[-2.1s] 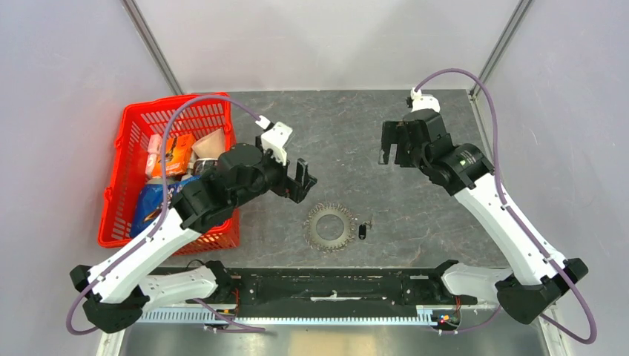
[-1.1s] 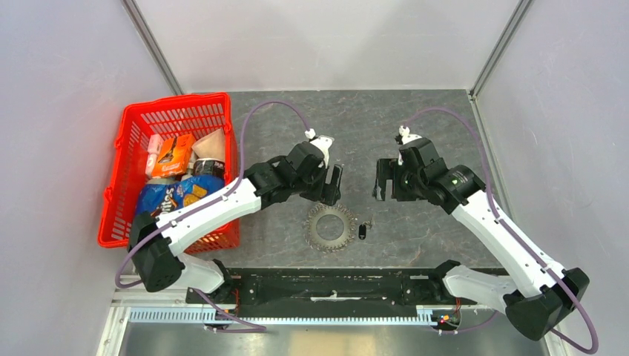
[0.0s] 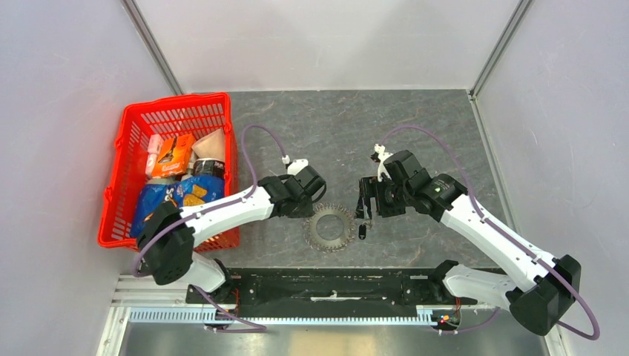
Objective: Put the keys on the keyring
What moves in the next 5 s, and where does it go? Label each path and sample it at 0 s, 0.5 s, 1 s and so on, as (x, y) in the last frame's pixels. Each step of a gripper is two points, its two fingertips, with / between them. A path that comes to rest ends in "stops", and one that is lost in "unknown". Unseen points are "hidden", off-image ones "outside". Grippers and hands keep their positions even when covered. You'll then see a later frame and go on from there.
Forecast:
robot's left gripper: (303, 212)/(308, 211) (305, 213)/(310, 213) (306, 214)/(311, 213) (301, 205)/(311, 203) (280, 194)/(299, 191) (269, 189)/(291, 190) stops
robot's right gripper: (355, 216)/(376, 213) (356, 219)/(377, 215) (355, 221)/(377, 217) (339, 231)/(356, 222) (319, 220)/(330, 210) (316, 218)/(324, 210) (312, 217)/(319, 210) (310, 215)/(316, 210) (310, 215)/(314, 212) stops

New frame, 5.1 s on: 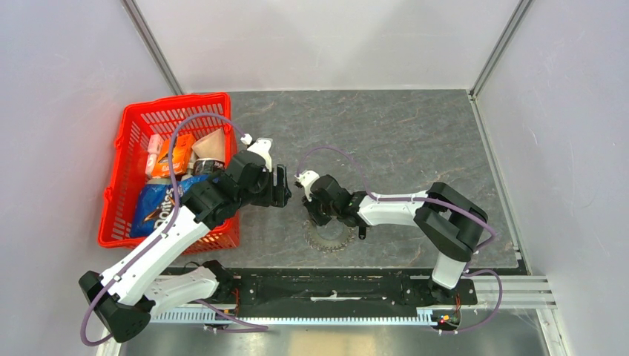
large metal keyring disc with small rings: (329, 227) (329, 228) (324, 226) (327, 228) (337, 238) (328, 233) (343, 223) (344, 209) (332, 190) (332, 184) (338, 187)
robot's left gripper: (268, 191)/(290, 193) (269, 191)/(290, 194) (271, 192)/(292, 195) (288, 190)/(303, 197) (307, 192)/(314, 206) (316, 185)/(319, 200) (320, 183)/(321, 198) (318, 185)/(319, 200) (317, 187)/(318, 202) stops
robot's right gripper: (311, 217)/(313, 215) (312, 216)/(312, 216) (311, 215)/(311, 215) (321, 212)/(321, 212) (336, 224)/(336, 224) (341, 219)/(341, 219) (343, 204)/(343, 204) (344, 191)/(344, 191) (342, 180)/(342, 180) (354, 170)/(354, 170) (349, 170)/(349, 170)

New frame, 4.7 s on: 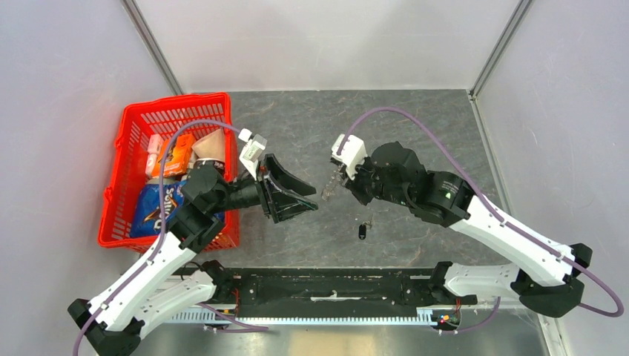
large metal keyring disc with small rings: (334, 183) (341, 191) (335, 213) (334, 222) (326, 228) (325, 221) (315, 207) (321, 209) (327, 217) stops
robot's left gripper: (316, 190)/(317, 204) (314, 191)/(316, 206) (316, 188)/(319, 202) (323, 182)/(324, 196) (326, 181)/(325, 192) (326, 183)/(324, 192) (325, 185)/(323, 191) (325, 185)/(323, 191) (325, 188)/(325, 188) (323, 191)/(323, 191) (323, 194)/(323, 194)
robot's right gripper: (343, 180)/(343, 180) (347, 172)/(347, 172) (340, 188)/(340, 188) (344, 194)/(344, 194) (338, 198)/(338, 198) (330, 187)/(330, 187) (328, 186)/(328, 186) (327, 190)/(327, 190) (328, 191)/(328, 191) (327, 191)/(327, 191) (335, 193)/(337, 181)

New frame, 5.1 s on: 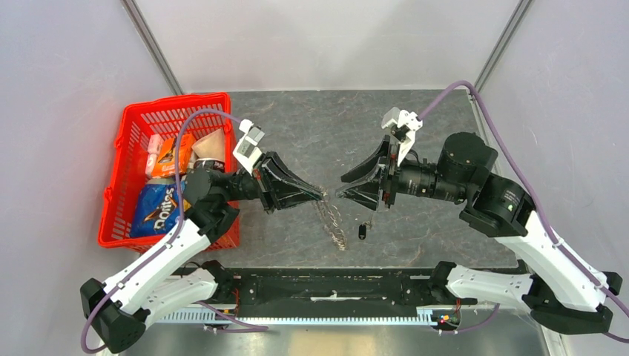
large metal keyring disc with small rings: (331, 218) (320, 225) (320, 228) stops
robot's left gripper: (322, 195)/(322, 195) (317, 204)/(317, 204) (315, 207)/(315, 207) stops
robot's right gripper: (336, 189)/(341, 176) (347, 195)/(361, 188) (360, 214)/(375, 215) (355, 216)/(369, 220) (355, 219)/(368, 225) (357, 218)/(369, 224) (361, 221)/(370, 226) (363, 222)/(366, 224) (362, 221)/(366, 224) (364, 213)/(373, 217) (359, 213)/(369, 218)

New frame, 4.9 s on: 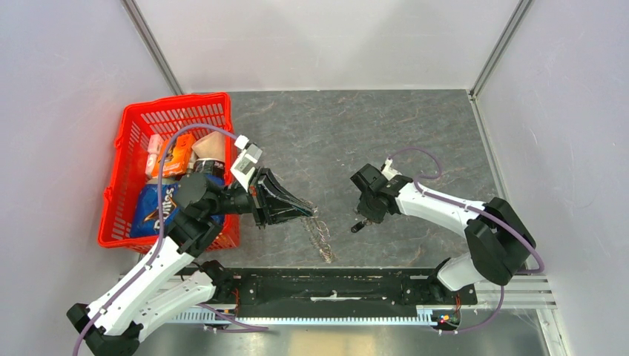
large metal keyring disc with small rings: (317, 230) (316, 231) (316, 231) (316, 232) (316, 232) (317, 232) (318, 229) (319, 226) (319, 230) (318, 225) (317, 212)
key with black tag: (361, 225) (360, 225) (360, 224) (359, 222) (358, 217) (360, 208) (361, 202) (358, 210) (355, 222) (347, 219) (328, 205)
robot's left gripper: (313, 211)/(313, 211) (312, 211)/(312, 211) (312, 211)/(312, 211) (311, 212)/(311, 212) (311, 212)/(311, 212) (312, 212)/(312, 212) (314, 209)/(314, 209) (315, 202)/(315, 202) (314, 213)/(314, 213) (313, 205)/(313, 205) (312, 188)/(312, 188)
robot's right gripper: (360, 212)/(369, 217) (360, 219)/(369, 224) (361, 218)/(370, 223) (363, 217)/(365, 218) (366, 216)/(366, 216) (369, 206)/(369, 206) (367, 192)/(367, 192) (364, 202)/(364, 202) (357, 208)/(357, 208) (350, 205)/(350, 205) (328, 191)/(328, 191)

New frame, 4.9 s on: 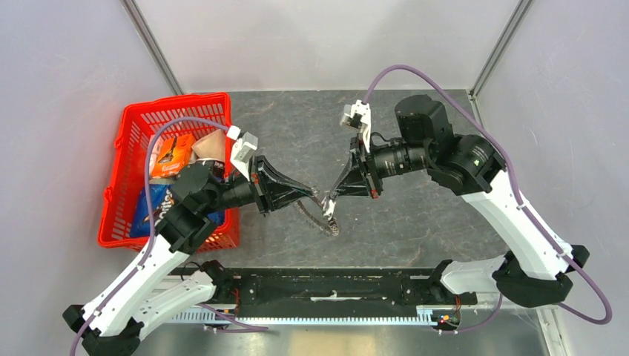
key with black tag: (329, 206) (319, 202) stops
robot's right gripper: (331, 193)/(331, 193) (321, 189)/(321, 189) (321, 188)/(321, 188) (317, 187)/(317, 187) (317, 185)/(317, 185) (318, 189)/(318, 189) (325, 198)/(328, 187) (323, 197)/(323, 184) (319, 198)/(319, 187) (317, 197)/(316, 189) (315, 196)/(314, 188)

